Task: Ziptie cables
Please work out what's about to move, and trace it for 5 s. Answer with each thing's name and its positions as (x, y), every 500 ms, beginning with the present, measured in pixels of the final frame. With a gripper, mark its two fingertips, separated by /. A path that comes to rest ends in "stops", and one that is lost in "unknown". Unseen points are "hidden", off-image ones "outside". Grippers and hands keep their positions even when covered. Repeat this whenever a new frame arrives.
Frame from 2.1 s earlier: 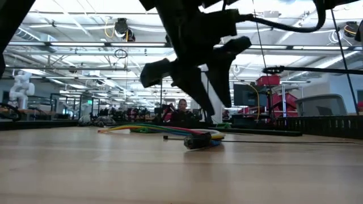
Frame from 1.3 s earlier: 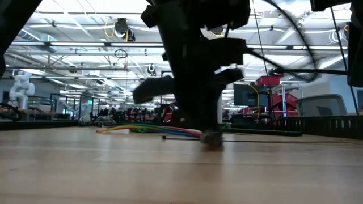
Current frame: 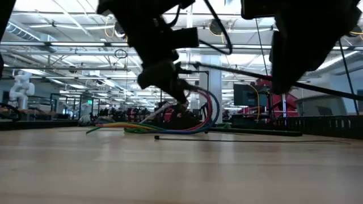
multicolored wire bundle with black connector: (173, 116) (184, 99) (165, 106) (148, 101) (139, 100) (138, 100) (141, 101) (144, 97) (147, 90) (159, 91) (174, 108)
looped black zip tie: (272, 79) (272, 69) (277, 124) (236, 145) (219, 144) (213, 143) stops
straight black zip tie: (229, 133) (231, 134) (229, 134) (224, 135) (218, 135) (216, 135) (216, 135) (203, 135) (182, 133) (172, 133) (177, 133)
green-handled cutters: (142, 129) (138, 131) (133, 130) (126, 130) (121, 130) (119, 130) (120, 130) (119, 130) (114, 129) (112, 128) (111, 128)
robot's left gripper: (185, 99)/(185, 99) (206, 50)/(206, 50) (162, 85)/(162, 85) (162, 55)/(162, 55) (153, 52)/(153, 52) (163, 55)/(163, 55) (171, 56)/(171, 56) (174, 52)/(174, 52) (151, 60)/(151, 60) (173, 29)/(173, 29) (170, 102)/(170, 102)
robot's right gripper: (273, 94)/(273, 94) (258, 80)/(258, 80) (327, 163)/(327, 163) (220, 134)/(217, 132) (267, 80)/(267, 86) (205, 84)/(218, 96) (235, 99)/(251, 102) (275, 108)/(275, 106) (339, 109)/(338, 108) (344, 97)/(342, 100) (353, 97)/(351, 101)

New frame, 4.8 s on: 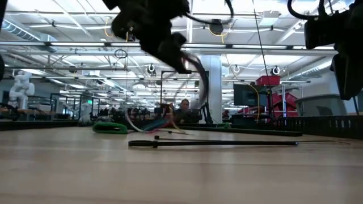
multicolored wire bundle with black connector: (175, 99) (173, 120) (190, 116) (187, 102) (187, 137) stops
looped black zip tie: (213, 143) (213, 143) (213, 143) (213, 143) (196, 143) stops
straight black zip tie: (252, 141) (252, 141) (261, 141) stops
green-handled cutters: (113, 128) (107, 128) (99, 127) (107, 128) stops
robot's left gripper: (181, 71)/(181, 71) (144, 114)/(144, 114) (167, 106)/(167, 106) (179, 73)/(177, 72) (190, 67)/(187, 65) (155, 79)/(151, 75) (115, 89)/(105, 79) (123, 126)/(119, 117) (132, 121)/(130, 113) (136, 122)/(135, 114) (140, 129)/(140, 127)
robot's right gripper: (348, 97)/(345, 100) (352, 97)/(350, 101) (333, 92)/(333, 97) (329, 89)/(328, 94) (328, 88)/(326, 95) (331, 99)/(325, 109) (296, 108)/(291, 114) (309, 112)/(302, 116) (311, 114)/(303, 117) stops

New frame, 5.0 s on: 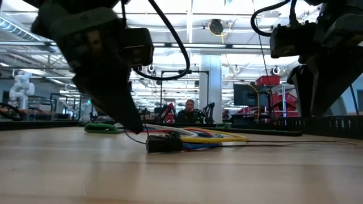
multicolored wire bundle with black connector: (186, 138) (179, 137) (179, 137) (179, 137) (179, 137) (179, 137) (179, 137) (179, 137) (179, 137) (179, 137) (185, 131)
looped black zip tie: (195, 143) (136, 75) (145, 71) (179, 88) (176, 103) (174, 118) (173, 127) stops
robot's left gripper: (140, 129)/(140, 127) (105, 40)/(105, 40) (140, 55)/(141, 55) (151, 133)/(151, 133) (172, 132)/(175, 130) (170, 72)/(172, 67) (135, 38)/(138, 33) (120, 30)/(122, 25) stops
robot's right gripper: (311, 116)/(304, 119) (306, 117)/(301, 118) (316, 117)/(312, 117) (311, 106)/(309, 107) (309, 106)/(307, 107) (321, 108)/(318, 108) (270, 91)/(264, 99) (189, 88)/(184, 95) (182, 116)/(175, 119) (163, 132)/(160, 130) (173, 158)/(169, 154)

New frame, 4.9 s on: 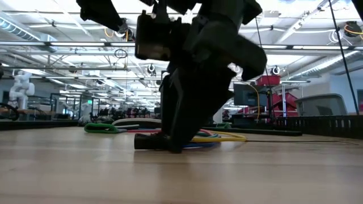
multicolored wire bundle with black connector: (179, 137) (208, 109) (237, 81) (265, 54) (229, 63) (280, 65) (293, 67) (292, 69) (292, 70) (292, 71) (290, 72)
looped black zip tie: (173, 127) (173, 127) (173, 127) (173, 127) (173, 129) (175, 130) (176, 130) (177, 130) (178, 129) (179, 121) (179, 77)
straight black zip tie: hidden hidden hidden (167, 132) (186, 132) (183, 133) (181, 134) (179, 134) (177, 133) (173, 133) (166, 133)
robot's left gripper: (119, 30)/(122, 25) (119, 30)/(122, 25) (119, 30)/(123, 25) (119, 29)/(123, 26) (119, 30)/(123, 26) (132, 32)/(134, 30) (161, 80)/(160, 77) (186, 114)/(189, 112) (194, 135)/(198, 134) (195, 115)/(195, 115) (196, 9)/(196, 9)
robot's right gripper: (172, 150)/(167, 146) (177, 123)/(176, 124) outside outside outside outside outside outside outside outside outside

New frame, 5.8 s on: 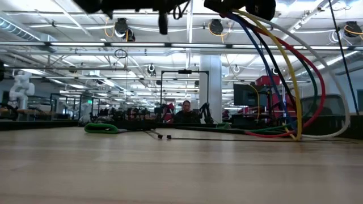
multicolored wire bundle with black connector: (286, 74) (269, 78) (247, 80) (238, 81) (238, 81) (237, 82) (240, 83) (244, 85) (242, 84) (234, 80) (234, 81)
looped black zip tie: (180, 9) (162, 13) (162, 20) (164, 14) (169, 15) (175, 16) (176, 18) (177, 20) (181, 20) stops
straight black zip tie: (261, 141) (254, 140) (240, 140) (237, 140) (238, 140) (239, 140) (241, 140) (244, 140) (242, 140) (236, 139) (236, 139)
straight black zip tie: (155, 134) (153, 134) (150, 134) stops
robot's left gripper: outside outside (175, 11)/(175, 11) (177, 5)/(177, 5) (183, 8)/(183, 8) (183, 13)/(183, 13) (184, 10)/(184, 10) (183, 17)/(183, 17) (193, 16)/(193, 16) (208, 31)/(208, 31) (207, 26)/(208, 18)
robot's right gripper: (221, 12)/(221, 13) (185, 26)/(185, 27) (182, 26)/(182, 27) (176, 26)/(176, 27) (176, 26)/(176, 27) (178, 28)/(178, 29) (180, 31)/(181, 32) (183, 35)/(183, 36) (183, 35)/(183, 36) (177, 27)/(177, 28) (177, 28)/(178, 29)

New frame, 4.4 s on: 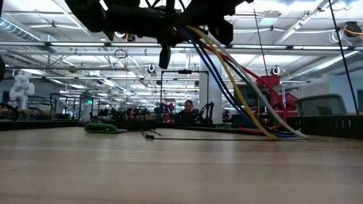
multicolored wire bundle with black connector: (234, 80) (234, 80) (234, 81) (231, 81) (225, 81) (222, 82) stops
looped black zip tie: (181, 20) (181, 20) (172, 32) (149, 67) (167, 65) (163, 65) (160, 65) (160, 64) (161, 65) (160, 65) (158, 66)
straight black zip tie: (147, 134) (147, 134) (146, 134) (138, 134) stops
robot's left gripper: (208, 30)/(208, 30) (208, 27)/(209, 23) (204, 31)/(207, 15) (195, 31)/(197, 17) (160, 28)/(163, 15) (154, 16)/outside (165, 27)/(165, 9) (163, 17)/outside (164, 17)/outside (165, 24)/(165, 5) (167, 29)/(168, 10)
robot's right gripper: (177, 27)/(177, 28) (177, 28)/(178, 29) (177, 29)/(177, 29) (175, 27)/(176, 28) (174, 25)/(174, 26) (171, 23)/(171, 23) stops

